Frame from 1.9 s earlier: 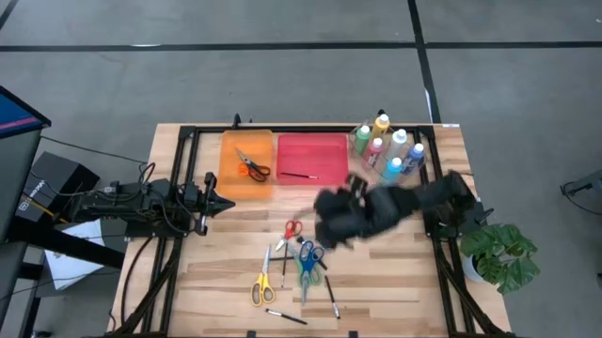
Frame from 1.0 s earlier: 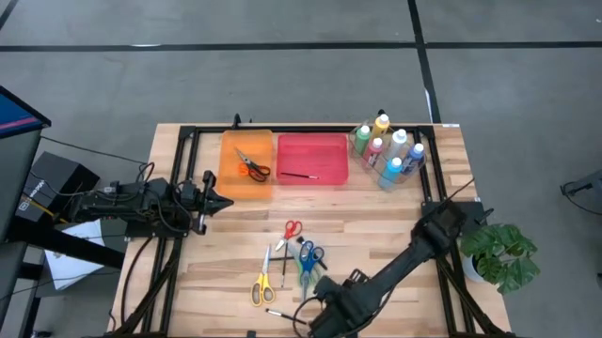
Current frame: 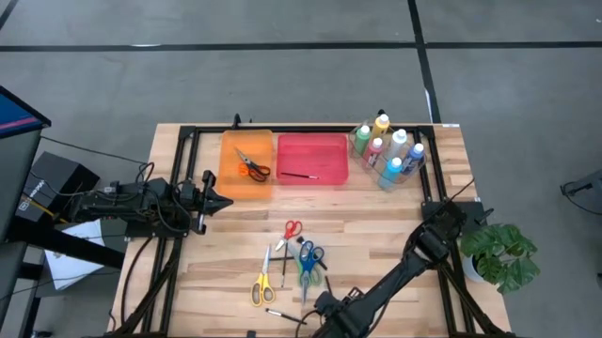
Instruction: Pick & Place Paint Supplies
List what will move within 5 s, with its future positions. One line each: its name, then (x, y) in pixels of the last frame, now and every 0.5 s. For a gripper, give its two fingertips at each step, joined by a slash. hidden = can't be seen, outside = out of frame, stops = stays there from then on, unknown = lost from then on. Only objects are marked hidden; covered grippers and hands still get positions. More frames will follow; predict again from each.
black paintbrush with silver ferrule: (332, 298) (332, 298) (331, 297) (340, 291) (344, 287) (320, 294) (296, 284) (302, 244) (307, 203) (311, 163) (313, 149)
robot's right gripper: (335, 325)/(345, 314) (337, 329)/(345, 317) (341, 319)/(343, 315) (345, 312)/(345, 312) (364, 307)/(364, 307) (333, 310)/(333, 310) (310, 320)/(310, 320) (310, 300)/(310, 300) (320, 239)/(320, 239) (323, 174)/(323, 174) (321, 162)/(321, 162)

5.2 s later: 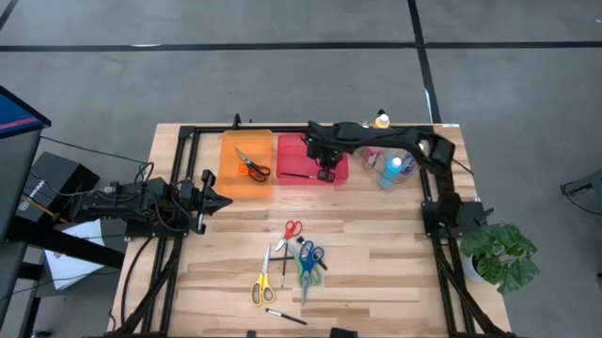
black paintbrush with silver ferrule: (313, 151) (314, 155) (309, 163) stops
robot's right gripper: (324, 163)/(324, 163) (327, 163)/(327, 163) (327, 164)/(328, 160) (327, 174)/(331, 162) (319, 233)/(319, 219) (275, 285)/(272, 270) (275, 283)/(273, 270) (268, 287)/(267, 275) (258, 313)/(256, 302) (264, 320)/(264, 309) (268, 315)/(268, 306)

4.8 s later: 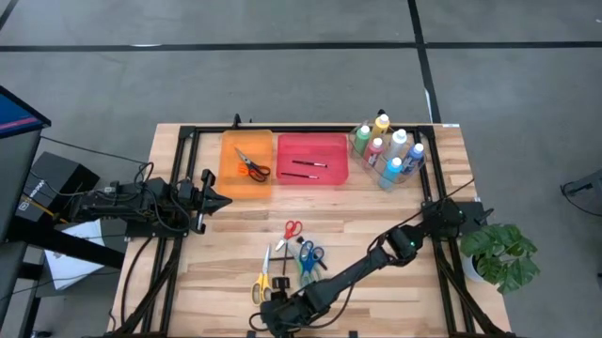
black flat paintbrush: hidden hidden hidden (314, 301) (322, 294) hidden hidden hidden hidden (321, 157) (315, 155)
robot's right gripper: (268, 318)/(268, 307) (269, 308)/(269, 307) (272, 310)/(272, 310) (278, 314)/(278, 314) (299, 294)/(299, 294) (303, 279)/(303, 279) (311, 240)/(311, 240) (317, 225)/(317, 225) (310, 213)/(310, 213) (299, 158)/(299, 158) (298, 143)/(298, 143)

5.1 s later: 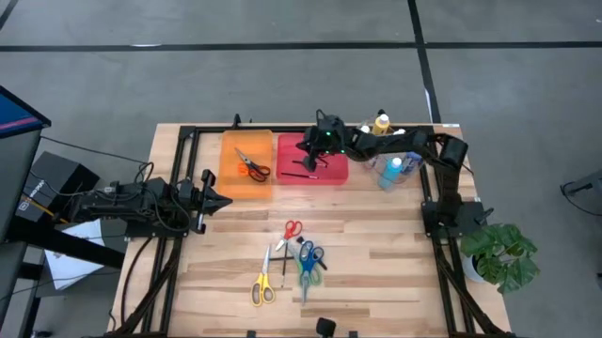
black flat paintbrush: (313, 155) (319, 156) (322, 155) (324, 153) stops
robot's right gripper: (296, 145)/(296, 145) (301, 148)/(301, 148) (303, 148)/(303, 148) (306, 149)/(306, 148) (302, 148)/(305, 142) (296, 178)/(301, 167) (298, 229)/(302, 218) (295, 235)/(299, 224) (295, 239)/(300, 228) (295, 243)/(299, 232) (299, 242)/(303, 232)

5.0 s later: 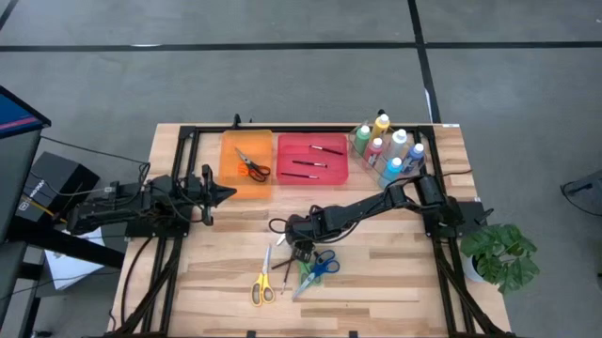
wide black paintbrush: (309, 247) (309, 245) (305, 246) (302, 246) (300, 247) hidden hidden hidden (338, 206) (331, 195) (321, 178)
robot's right gripper: (299, 242)/(303, 232) (302, 236)/(302, 234) (297, 233)/(297, 233) (288, 231)/(288, 231) (278, 237)/(278, 237) (265, 253)/(265, 253) (287, 289)/(287, 289) (336, 243)/(336, 243) (346, 198)/(346, 198) (318, 157)/(318, 157) (305, 146)/(305, 146)

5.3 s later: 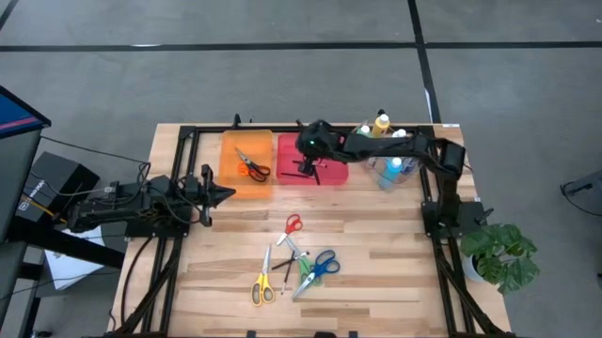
wide black paintbrush: (314, 168) (315, 161) (323, 157) (322, 161) (320, 165) stops
robot's right gripper: (301, 146)/(301, 146) (304, 140)/(304, 140) (307, 142)/(307, 142) (305, 151)/(305, 151) (304, 153)/(306, 150) (292, 167)/(296, 154) (283, 247)/(279, 231) (282, 287)/(274, 273) (281, 296)/(273, 283) (284, 300)/(276, 288) (283, 297)/(280, 292)

